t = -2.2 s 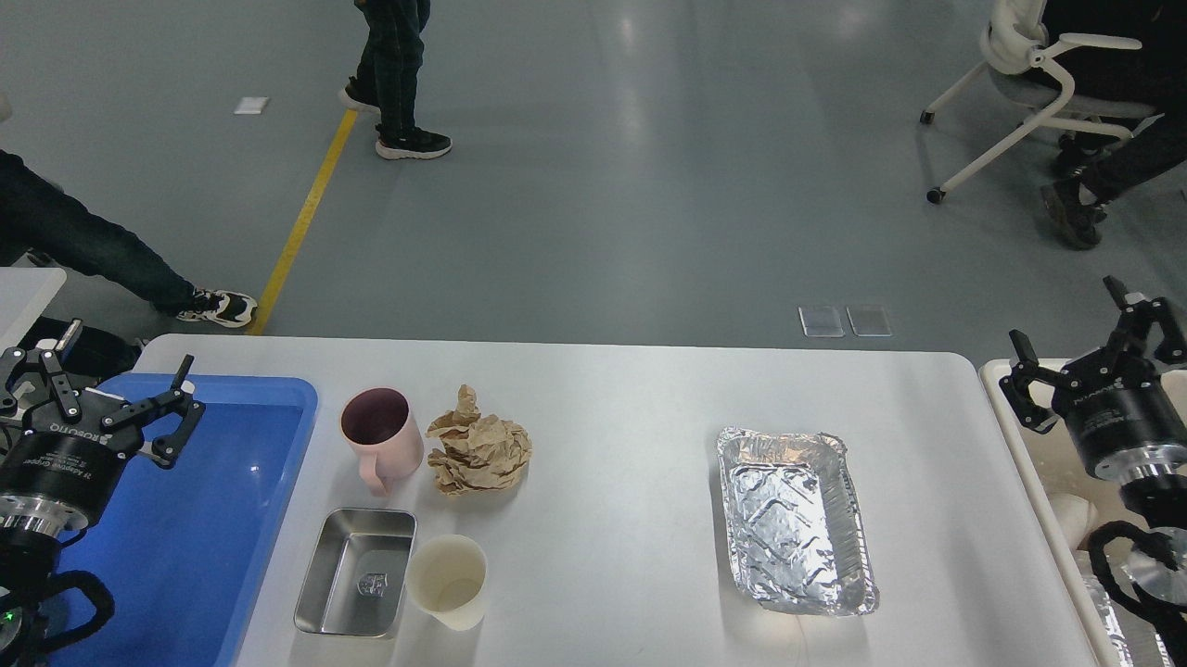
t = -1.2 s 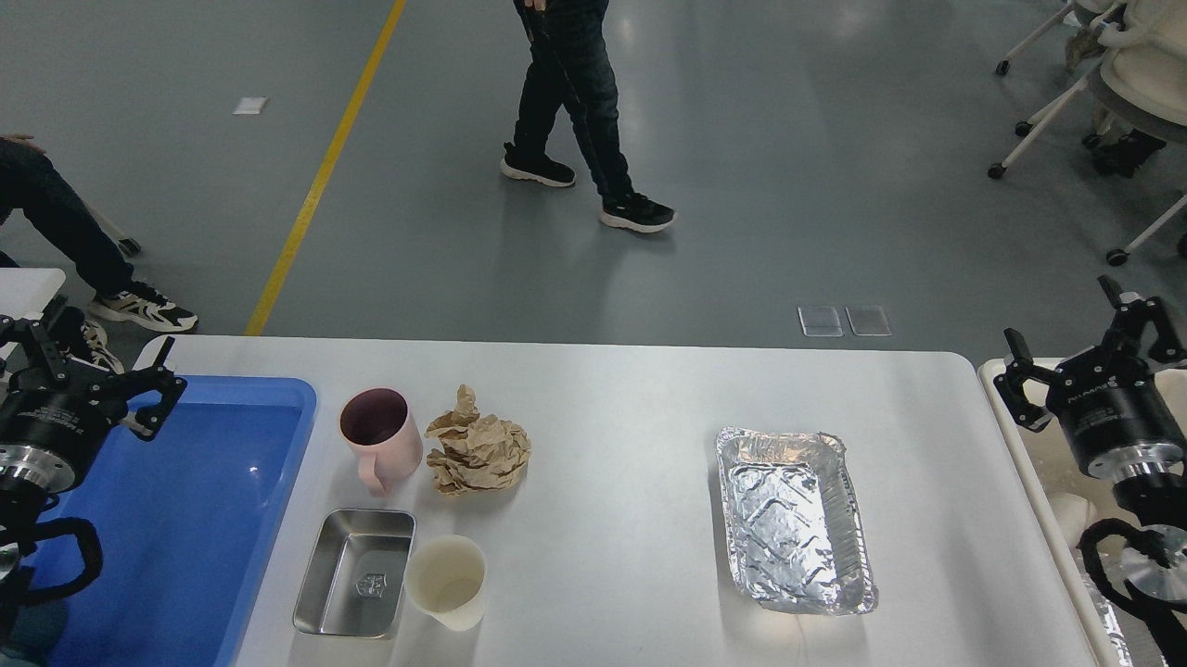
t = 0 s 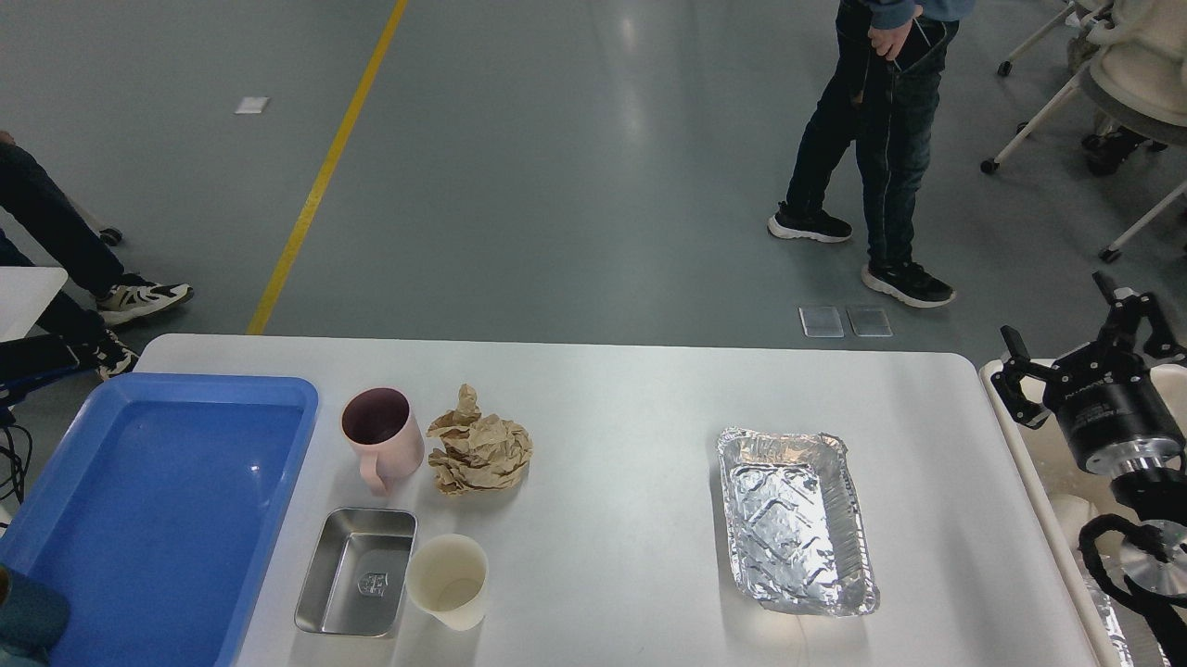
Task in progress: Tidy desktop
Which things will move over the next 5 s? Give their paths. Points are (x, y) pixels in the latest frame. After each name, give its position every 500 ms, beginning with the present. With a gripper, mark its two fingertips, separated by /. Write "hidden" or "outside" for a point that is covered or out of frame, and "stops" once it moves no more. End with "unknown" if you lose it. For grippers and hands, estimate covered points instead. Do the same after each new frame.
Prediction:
pink mug: (382, 437) (382, 437) (382, 437) (382, 437) (384, 437) (390, 437) (387, 415) (292, 276) (170, 272) (94, 454) (126, 527)
crumpled brown paper: (478, 448) (478, 448) (478, 448) (478, 448) (478, 448) (485, 451) (519, 461) stops
robot's left gripper: (89, 357)/(12, 408) (139, 360)/(67, 407) (221, 375)/(160, 417) (340, 369)/(284, 397) (352, 401)/(309, 418) (357, 424)/(357, 424) (356, 415)/(356, 415) (250, 261)/(249, 261) (94, 275)/(91, 276) (30, 448)/(26, 449) (78, 538)/(73, 540)
robot's right gripper: (1095, 266)/(1011, 316) (1093, 270)/(1009, 320) (1095, 275)/(1012, 325) (1102, 281)/(1018, 330) (1104, 281)/(1020, 330) (1107, 282)/(1023, 331) (1108, 281)/(1023, 330) (1098, 278)/(1014, 328) (1098, 279)/(1015, 329) (1084, 285)/(1002, 333) (1073, 287)/(991, 334)

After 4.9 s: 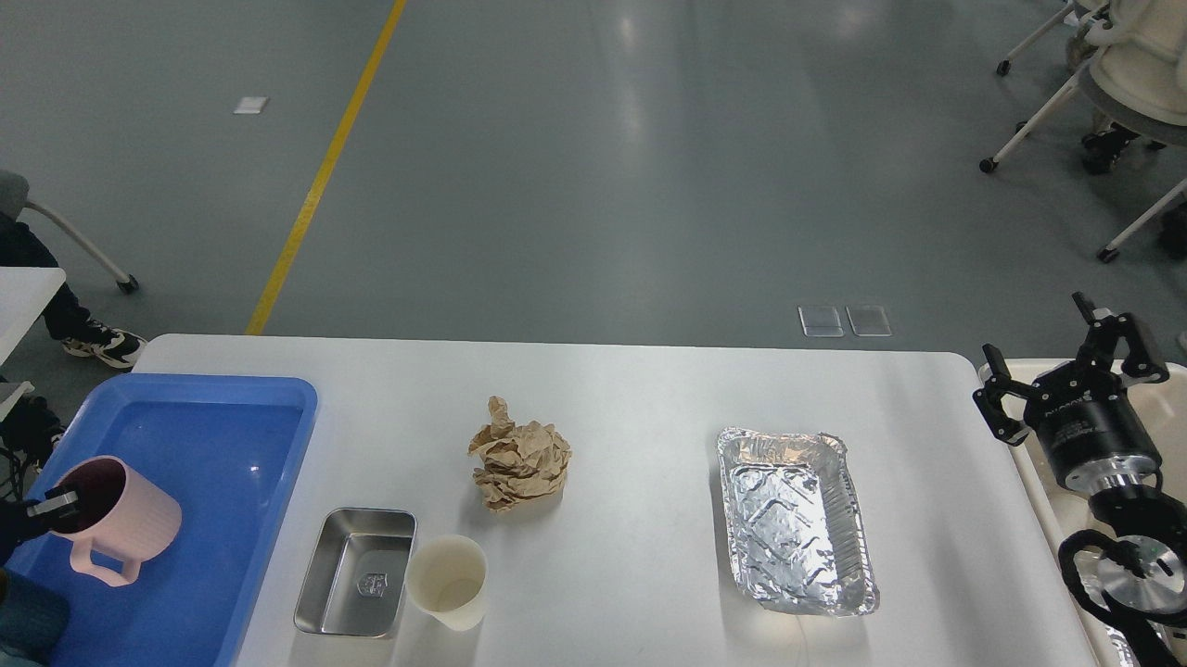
pink mug: (119, 517) (143, 552) stops
small steel tray: (356, 572) (356, 572) (356, 572) (356, 572) (356, 572) (356, 572) (356, 572) (356, 572) (356, 572) (350, 524) (342, 458)
robot's left gripper: (66, 513)/(61, 515) (120, 532)/(61, 555) (137, 512)/(64, 540) (118, 374)/(41, 396) (229, 363)/(165, 381) (252, 372)/(193, 390) (303, 462)/(247, 480) (334, 529)/(277, 533) (341, 556)/(307, 557) (323, 560)/(323, 560) (332, 488)/(332, 488)

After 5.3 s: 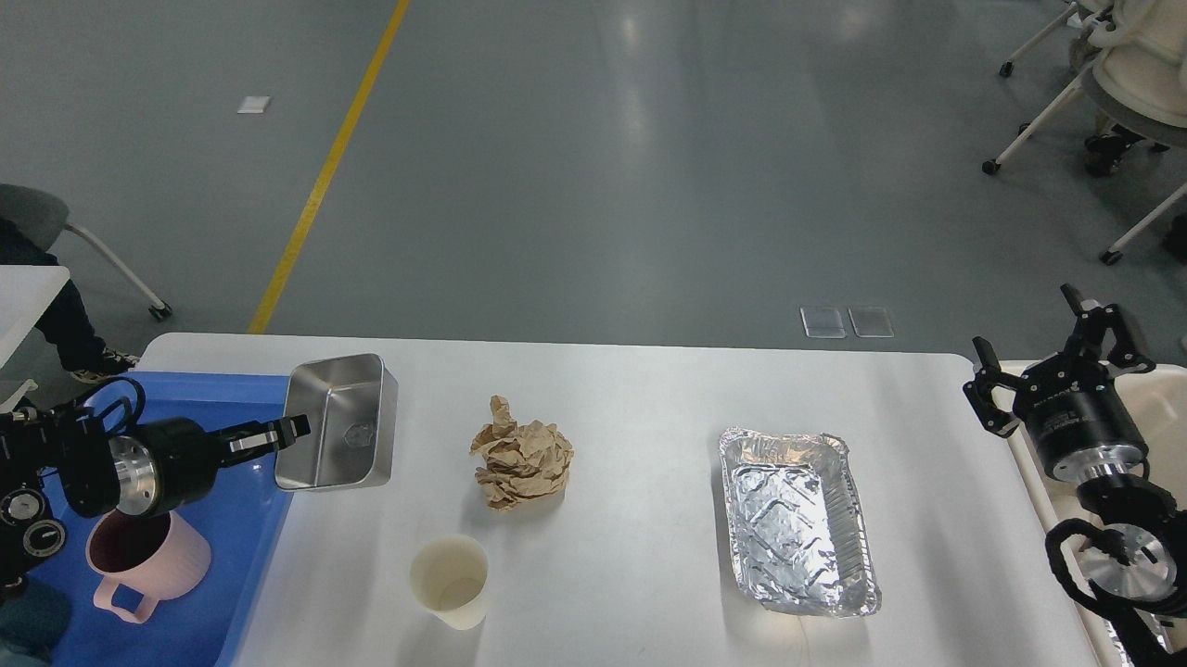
small steel tray: (338, 422) (274, 352) (164, 358) (102, 398) (121, 424) (128, 417) (127, 421) (133, 430) (146, 443) (160, 456) (160, 456)
robot's left gripper: (304, 417)/(304, 417) (242, 339)/(241, 339) (69, 345)/(67, 346) (74, 423)/(68, 427) (109, 425)/(48, 462) (118, 414)/(48, 457) (118, 419)/(47, 461) (139, 425)/(71, 467) (142, 421)/(74, 463) (55, 246)/(75, 323) (82, 245)/(153, 316)

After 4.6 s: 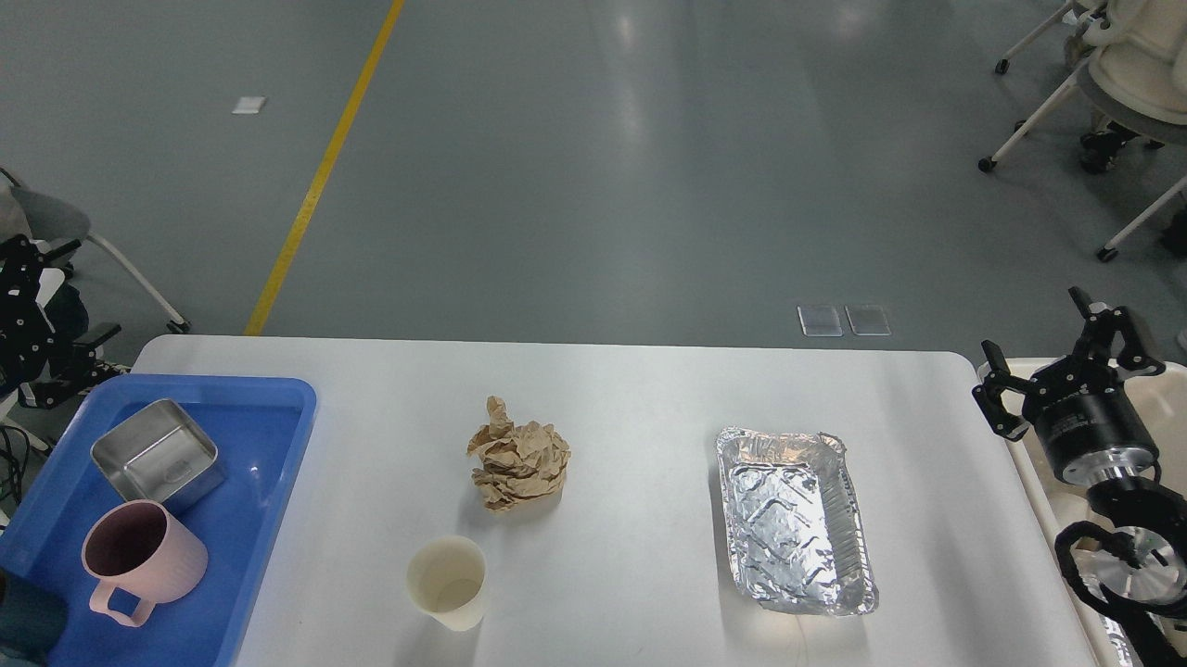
robot's left gripper: (77, 245)/(112, 322) (64, 269)/(149, 331) (98, 304)/(196, 344) (124, 333)/(215, 369) (164, 343)/(247, 380) (166, 347)/(248, 384) (189, 356)/(268, 395) (208, 360)/(283, 400) stops
robot's right gripper: (1071, 282)/(991, 331) (1059, 278)/(997, 339) (1039, 263)/(1038, 325) (1053, 417)/(1122, 411) (1154, 467)/outside (1124, 451)/outside (982, 517)/(1033, 557) (877, 579)/(917, 636) (845, 562)/(876, 627) (805, 564)/(828, 633) (837, 559)/(857, 632)

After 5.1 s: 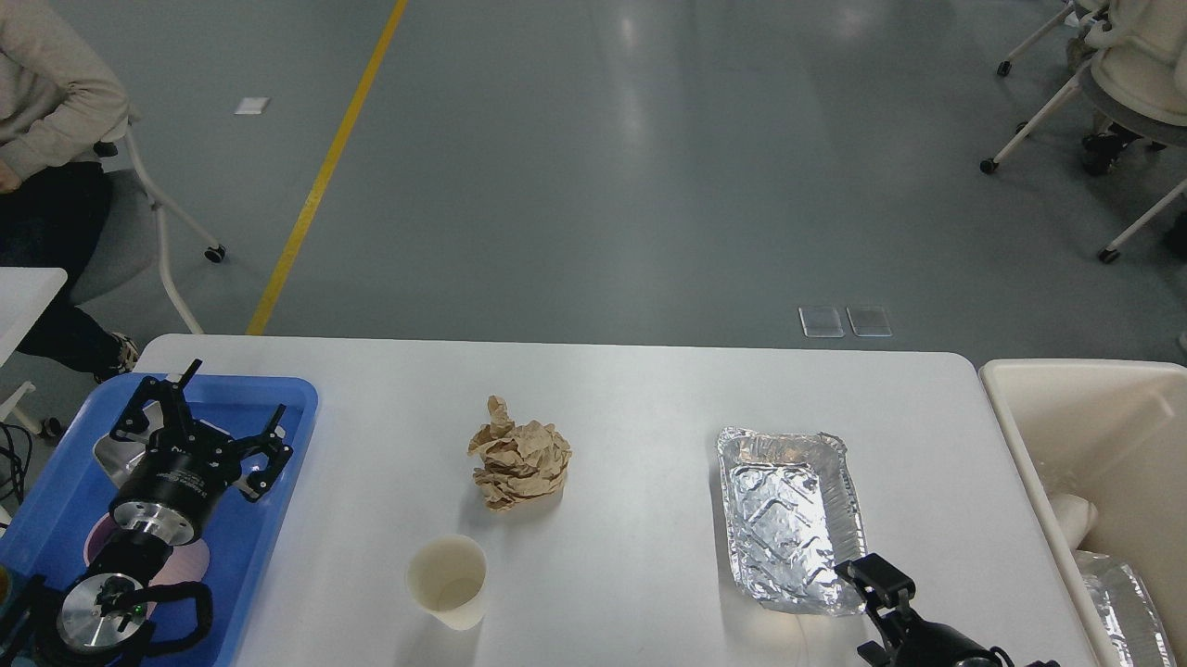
aluminium foil tray: (796, 522) (791, 520) (784, 516) (772, 525) (838, 473) (912, 412) (825, 421) (619, 439) (603, 424) stops
robot's left gripper: (207, 364)/(282, 405) (208, 365)/(282, 406) (208, 366)/(282, 407) (206, 367)/(280, 407) (204, 367)/(278, 407) (204, 361)/(279, 402) (199, 364)/(273, 405) (200, 363)/(275, 404) (199, 367)/(271, 411) (189, 324)/(216, 386) (132, 320)/(92, 361)
robot's right gripper: (839, 561)/(860, 634) (829, 553)/(853, 622) (819, 576)/(834, 611) (824, 590)/(824, 590) (843, 527)/(843, 527) (974, 478)/(974, 478) (877, 458)/(877, 458) (718, 447)/(718, 447) (693, 427)/(693, 427) stops

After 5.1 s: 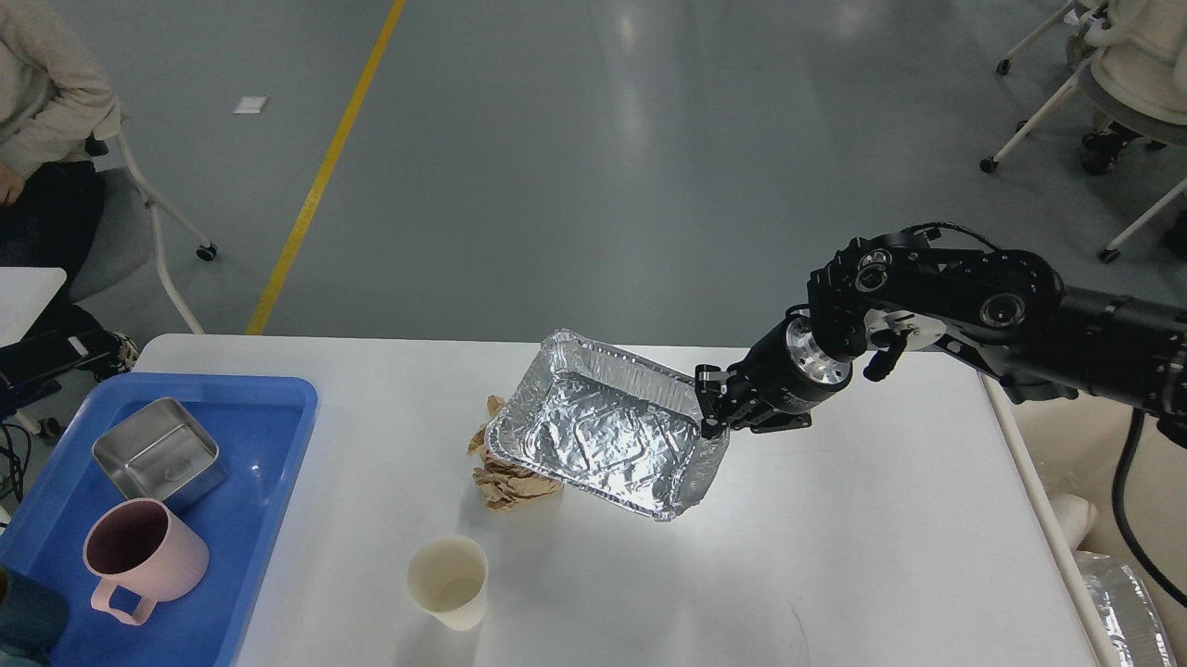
aluminium foil tray: (608, 426) (617, 417) (619, 416) (626, 414) (634, 411) (643, 409) (646, 411) (646, 416) (644, 423) stops
white paper cup: (449, 582) (449, 582) (449, 582) (449, 582) (449, 582) (449, 582) (449, 582) (449, 591) (440, 576) (413, 476) (386, 346)
robot's left gripper: (102, 338)/(57, 373) (35, 396)/outside (146, 406)/(90, 424) (230, 429)/(176, 444) (244, 472)/(187, 487) (278, 485)/(223, 498) (432, 561)/(384, 557) (421, 579)/(420, 579) (409, 583)/(409, 583) (378, 450)/(378, 450) (366, 325)/(365, 325)
robot's right gripper: (701, 431)/(701, 431) (709, 427)/(709, 427) (709, 425)/(709, 425) (717, 425)/(717, 425) (727, 423)/(727, 423) (736, 424)/(736, 424) (736, 427)/(736, 427) (737, 432)/(737, 432) (735, 436)/(735, 436) stops

